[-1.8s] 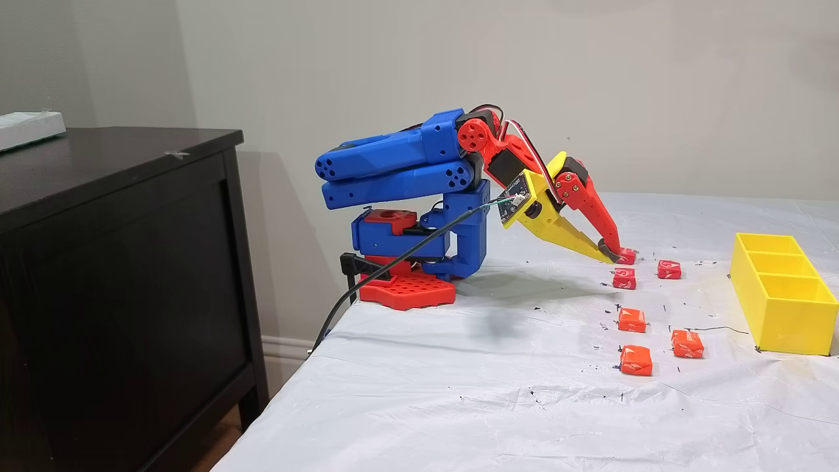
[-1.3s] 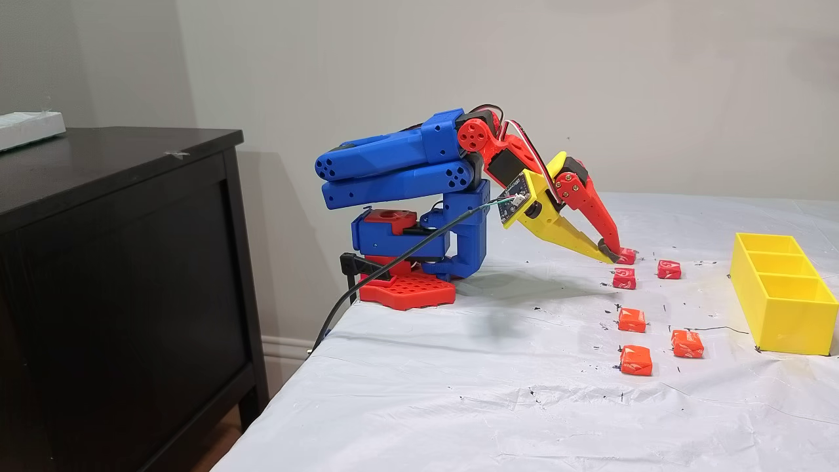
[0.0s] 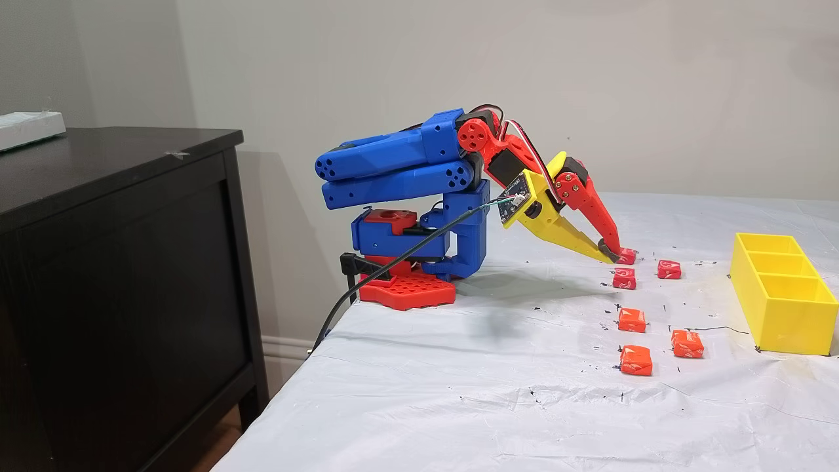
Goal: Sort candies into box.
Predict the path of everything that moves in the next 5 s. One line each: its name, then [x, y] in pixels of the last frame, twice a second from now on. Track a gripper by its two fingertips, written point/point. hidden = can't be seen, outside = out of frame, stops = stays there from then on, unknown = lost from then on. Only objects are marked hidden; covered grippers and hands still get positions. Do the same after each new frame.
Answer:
yellow and red gripper: [612, 262]/[617, 257] [612, 261]/[617, 256] [603, 246]/[609, 242] [592, 227]/[598, 225] [590, 208]/[597, 206] [600, 194]/[607, 191] [601, 206]/[609, 204] [603, 210]/[612, 211] [602, 219]/[622, 219] [602, 234]/[638, 233] [603, 248]/[654, 246]

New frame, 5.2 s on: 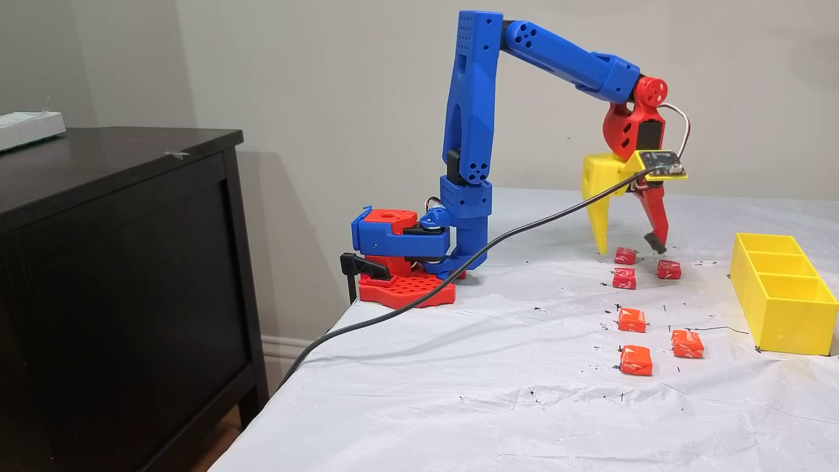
red wrapped candy: [625, 256] [625, 256] [657, 242] [711, 219] [764, 196] [769, 210] [763, 227] hidden hidden hidden hidden
yellow and red gripper: [603, 254]/[661, 252] [610, 258]/[656, 257] [645, 247]/[683, 245] [699, 227]/[732, 220] [753, 206]/[781, 195] [757, 219]/[784, 210] [751, 232]/[781, 223] [745, 235]/[781, 225] [714, 225]/[733, 220] [670, 230]/[690, 230] [652, 244]/[690, 244]

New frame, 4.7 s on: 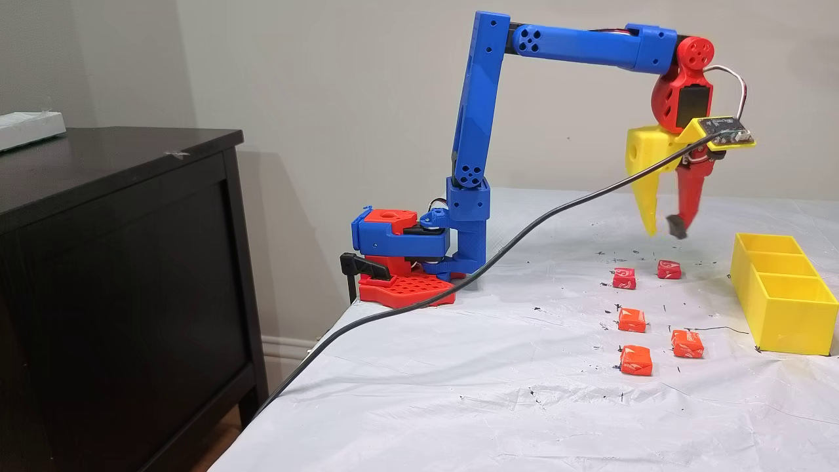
red wrapped candy: [669, 270] [669, 270] [669, 270] [669, 270] [669, 270] [691, 241] hidden hidden hidden hidden hidden
yellow and red gripper: [653, 236]/[680, 237] [651, 250]/[697, 249] [651, 262]/[709, 260] [652, 271]/[703, 270] [653, 276]/[689, 275] [677, 250]/[703, 245] [703, 235]/[739, 227] [722, 240]/[772, 230] [741, 245]/[806, 233] [715, 248]/[769, 240] [659, 251]/[686, 248]

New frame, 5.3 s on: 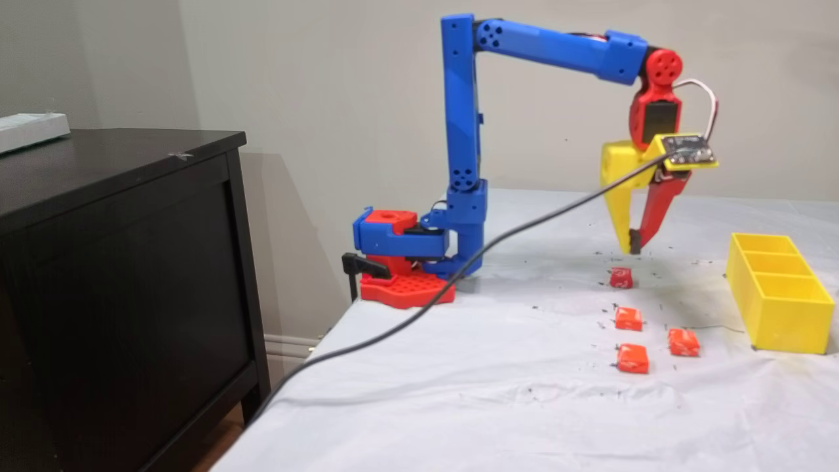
red wrapped candy: [624, 278] [624, 278] [624, 278] [624, 278] [625, 278] [639, 277] [658, 255] [694, 237] [754, 233] [778, 241] [783, 262]
yellow and red gripper: [625, 253]/[636, 253] [615, 262]/[645, 261] [604, 271]/[654, 270] [597, 279]/[663, 278] [609, 282]/[672, 282] [623, 283]/[657, 281] [644, 264]/[669, 260] [681, 247]/[707, 242] [740, 243]/[770, 236] [762, 250]/[796, 244] [766, 272]/[801, 263]

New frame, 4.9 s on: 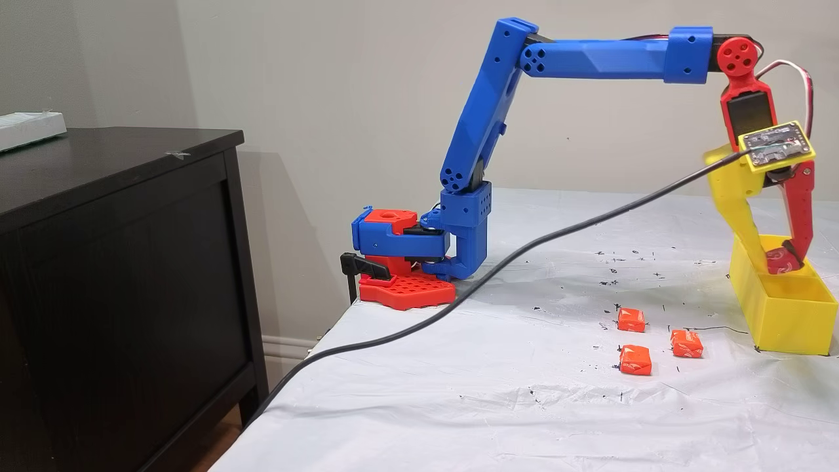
orange wrapped candy: [632, 320] [632, 320] [632, 320] [632, 320] [632, 320] [632, 320] [632, 320] [632, 320] [640, 309] [654, 291] [668, 274]
yellow and red gripper: [766, 271]/[800, 262] [767, 274]/[805, 265] [746, 267]/[791, 260] [699, 249]/[708, 248] [634, 273]/[649, 274] [607, 292]/[662, 299] [600, 306]/[673, 311] [602, 319]/[682, 322] [616, 314]/[685, 314] [635, 297]/[687, 293] [654, 280]/[689, 273]

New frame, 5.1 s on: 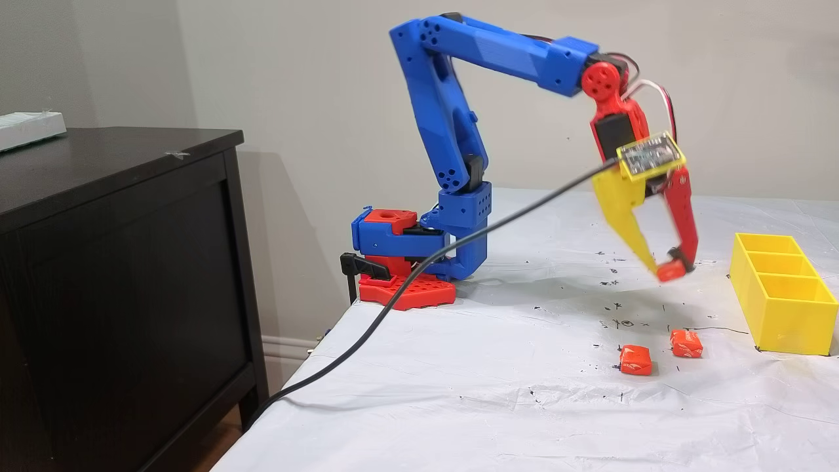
orange wrapped candy: [671, 270] [702, 250] [733, 231] [758, 215] hidden hidden hidden hidden hidden hidden hidden
yellow and red gripper: [658, 277]/[690, 269] [689, 257]/[720, 247] [721, 236]/[750, 226] [746, 220]/[773, 208] [729, 227]/[771, 206] [685, 236]/[694, 232] [650, 280]/[672, 277] [657, 309]/[727, 309] [659, 323]/[732, 320] [655, 341]/[728, 340] [659, 354]/[720, 354]

